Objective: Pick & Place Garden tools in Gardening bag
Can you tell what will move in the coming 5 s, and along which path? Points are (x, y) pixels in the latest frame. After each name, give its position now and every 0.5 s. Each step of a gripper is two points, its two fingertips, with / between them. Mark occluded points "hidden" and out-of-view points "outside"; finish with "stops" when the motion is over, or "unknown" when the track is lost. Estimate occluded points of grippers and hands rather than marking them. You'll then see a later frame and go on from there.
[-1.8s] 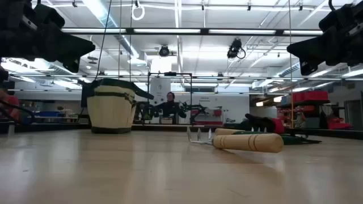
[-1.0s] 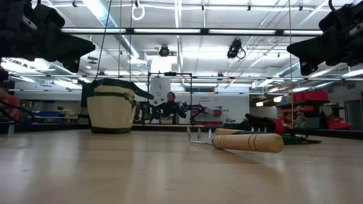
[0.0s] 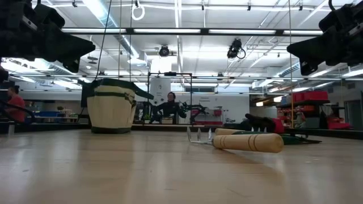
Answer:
robot's right gripper: (289, 48)/(287, 50) (289, 48)/(287, 50) (289, 48)/(287, 50) (289, 48)/(287, 50) (289, 48)/(287, 50) (289, 48)/(287, 50) (289, 48)/(287, 50) (289, 48)/(288, 49) (289, 48)/(288, 49) (289, 41)/(288, 43) (289, 41)/(288, 42)

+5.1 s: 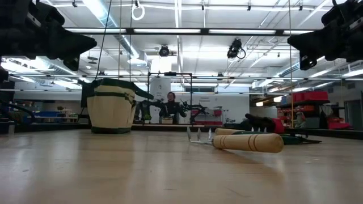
robot's left gripper: (97, 45)/(96, 43) (88, 2)/(87, 2) outside outside outside outside outside stops
robot's right gripper: (289, 38)/(288, 39) (294, 8)/(294, 8) outside outside outside outside outside outside outside outside outside

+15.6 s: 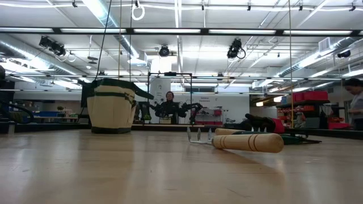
green spray bottle: hidden (356, 63) (330, 55) (286, 54) (259, 50) (231, 46) (209, 42) (202, 36) (196, 31) (193, 29) (192, 28)
robot's right gripper: outside outside outside (306, 6)/(304, 12) (275, 26)/(274, 31) (264, 30)/(263, 34) (235, 12)/(235, 15) (230, 6)/(230, 10) (228, 5)/(228, 9) (225, 4)/(225, 8) (225, 4)/(225, 8)

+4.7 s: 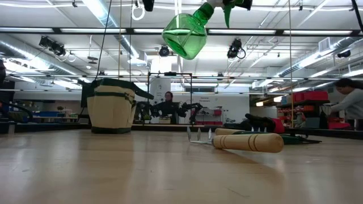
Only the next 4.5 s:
robot's left gripper: outside outside outside outside (208, 6)/outside (208, 6)/outside (208, 1)/outside (212, 11)/outside (215, 6)/outside (215, 3)/outside

